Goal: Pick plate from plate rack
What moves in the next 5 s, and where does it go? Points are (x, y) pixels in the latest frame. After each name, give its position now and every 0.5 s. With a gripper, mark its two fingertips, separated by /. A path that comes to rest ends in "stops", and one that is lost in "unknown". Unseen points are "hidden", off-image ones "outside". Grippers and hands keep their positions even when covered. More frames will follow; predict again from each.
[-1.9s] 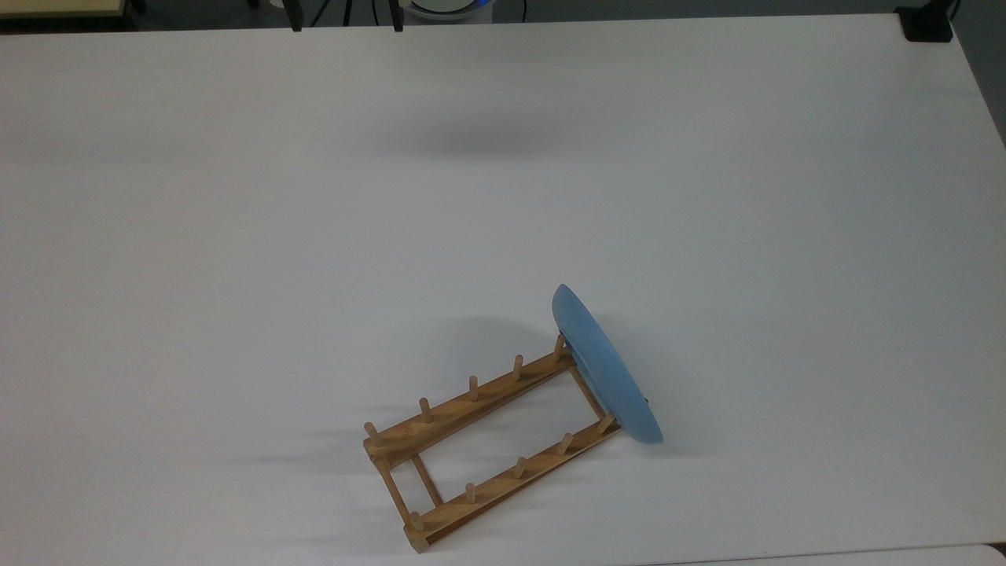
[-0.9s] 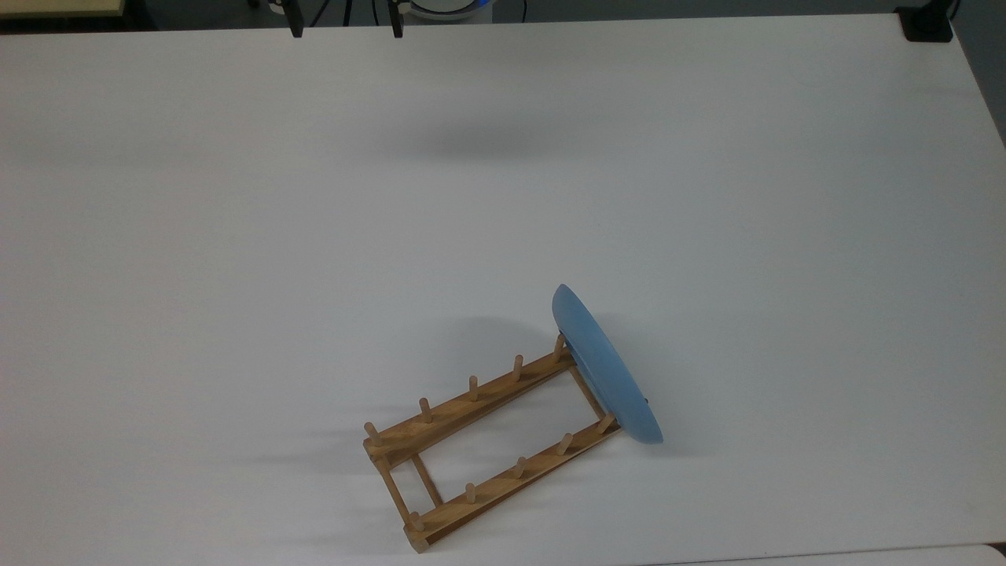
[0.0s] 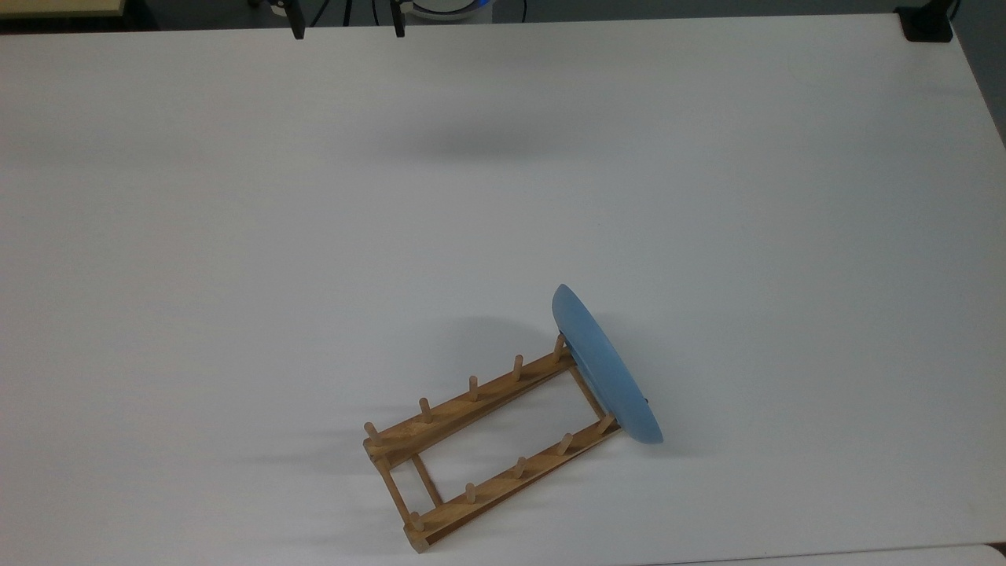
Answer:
gripper: (305, 33)/(397, 32) (346, 85)/(443, 80) (451, 195)/(544, 201) (503, 266)/(587, 285) (537, 285)/(614, 303) (557, 308)/(613, 322) (569, 318)/(594, 324) (566, 310)/(584, 314) (558, 299)/(566, 301) (537, 293)/(594, 309) (558, 322)/(583, 328)

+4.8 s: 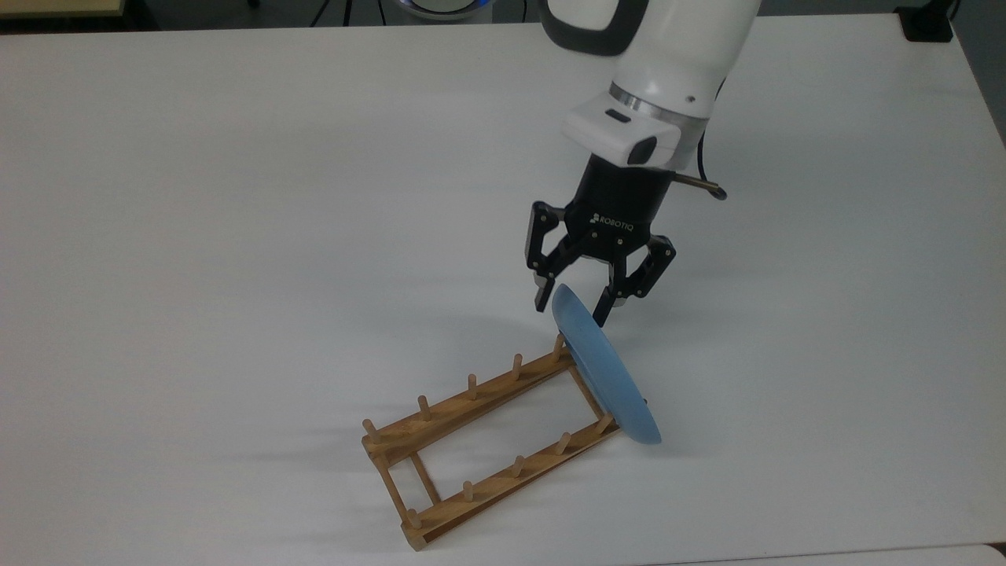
blue plate: (605, 363) (613, 377) (613, 369) (553, 284) (467, 194) (429, 192) (435, 218) (432, 221) (435, 226) stops
gripper: (540, 307)/(595, 322) (569, 324)/(578, 326) (570, 317)/(579, 320) (508, 248)/(517, 251) (388, 136)/(397, 135) (366, 172)/(373, 171) (375, 200)/(382, 200) (361, 199)/(403, 198) (330, 162)/(403, 166) (324, 59)/(405, 75) outside/(382, 3)

